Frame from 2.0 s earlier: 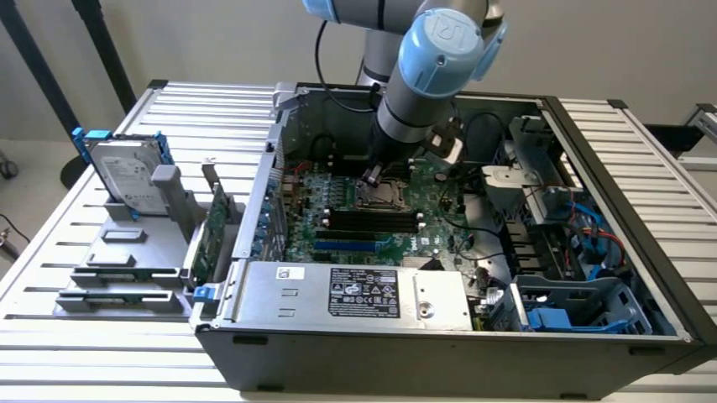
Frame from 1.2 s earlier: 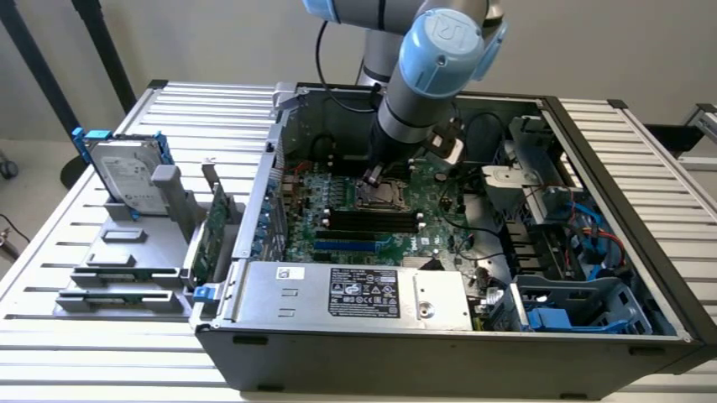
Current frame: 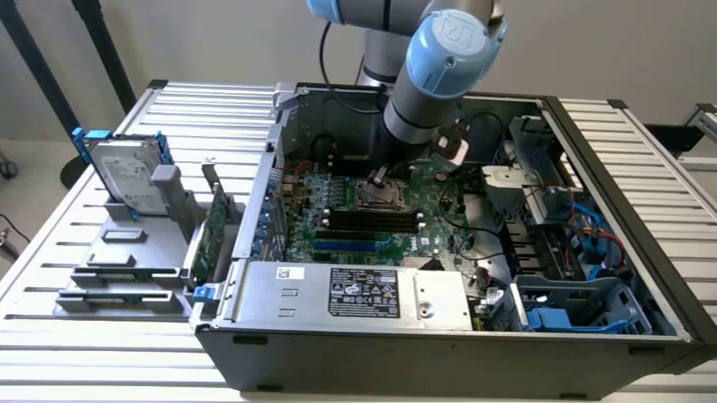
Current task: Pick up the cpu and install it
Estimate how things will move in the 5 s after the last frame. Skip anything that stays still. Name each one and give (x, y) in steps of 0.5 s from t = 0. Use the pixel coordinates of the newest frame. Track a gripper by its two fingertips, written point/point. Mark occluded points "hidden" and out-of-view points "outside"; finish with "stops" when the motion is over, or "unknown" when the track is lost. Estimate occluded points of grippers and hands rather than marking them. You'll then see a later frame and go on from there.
gripper: (381, 175)/(381, 175) (384, 176)/(385, 175) (386, 176)/(386, 176) (386, 176)/(386, 176) (385, 175)/(385, 174) (377, 173)/(377, 173) (366, 173)/(366, 172) stops

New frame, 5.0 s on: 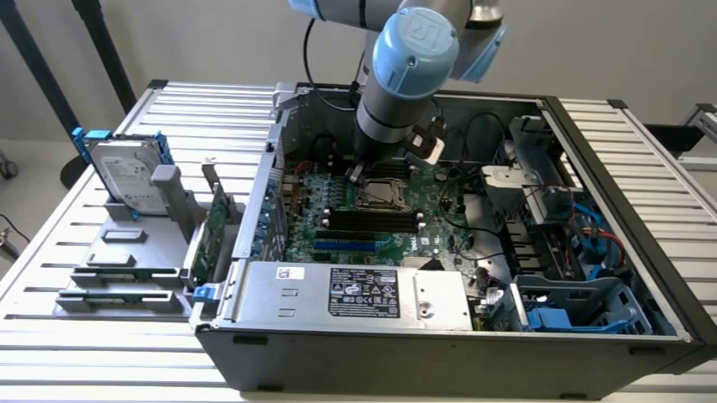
gripper: (361, 172)/(361, 172) (361, 172)/(361, 172) (362, 175)/(362, 174) (363, 173)/(363, 173) (363, 180)/(363, 179) (364, 184)/(364, 183) (364, 187)/(364, 186) (362, 190)/(362, 190) (359, 194)/(359, 193) (354, 197)/(354, 197) (352, 200)/(352, 199)

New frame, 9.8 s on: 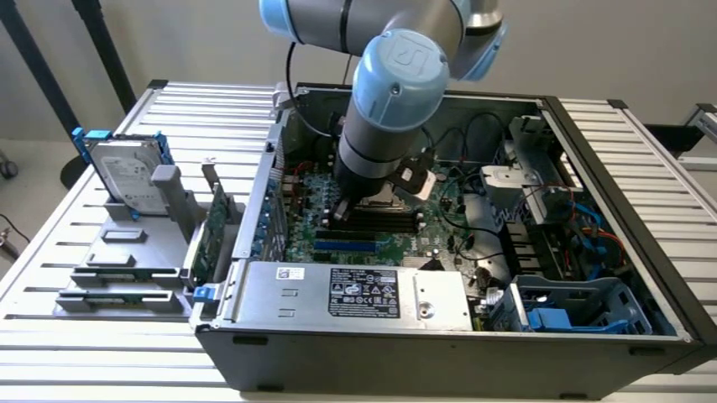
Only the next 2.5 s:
gripper: (347, 206)/(348, 206) (346, 203)/(347, 202) (344, 200)/(344, 200) (341, 197)/(341, 197) stops

